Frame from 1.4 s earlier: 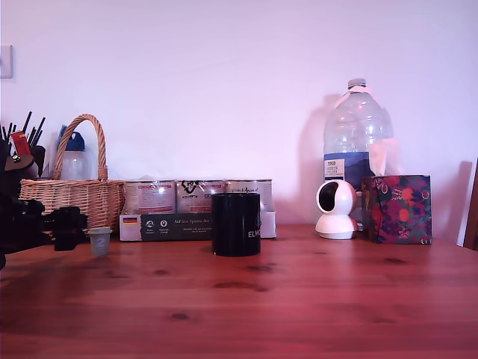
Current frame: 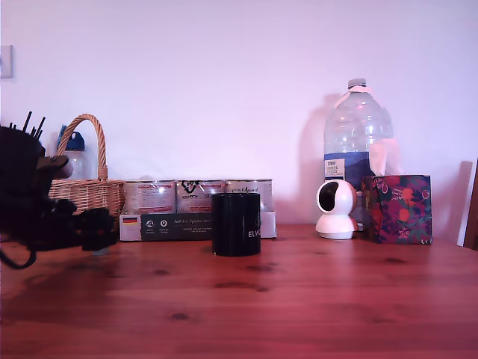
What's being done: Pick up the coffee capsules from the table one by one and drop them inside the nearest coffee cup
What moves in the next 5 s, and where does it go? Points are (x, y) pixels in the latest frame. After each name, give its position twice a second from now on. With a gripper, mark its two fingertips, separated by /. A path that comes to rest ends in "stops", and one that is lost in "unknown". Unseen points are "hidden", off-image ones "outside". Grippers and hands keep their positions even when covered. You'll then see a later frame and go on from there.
pale green coffee capsule: (100, 241) (105, 240) (107, 240) (111, 237) (123, 222) (168, 182) (196, 161) (203, 158) (209, 147) (223, 152) (228, 162)
gripper: (86, 247)/(114, 246) (101, 236)/(127, 235) (101, 243)/(124, 242) (106, 242)/(118, 242) (116, 237)/(128, 236) (156, 192)/(168, 190) (204, 162)/(216, 158) (197, 164)/(210, 162) (206, 141)/(219, 139) (221, 149)/(232, 148) (226, 173)/(237, 172)

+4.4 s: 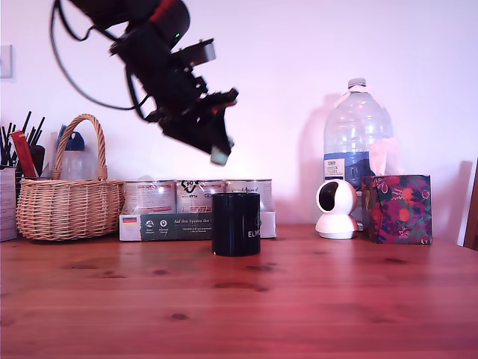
pale green coffee capsule: (222, 150) (227, 160) (232, 170) hidden hidden hidden hidden hidden hidden hidden hidden
gripper: (217, 155)/(229, 154) (225, 169)/(236, 168) (227, 174)/(238, 173) (229, 171)/(240, 170) (220, 172)/(249, 169) (218, 149)/(230, 146) (150, 47)/(150, 47) (82, 62)/(82, 62) (28, 137)/(28, 137) outside outside

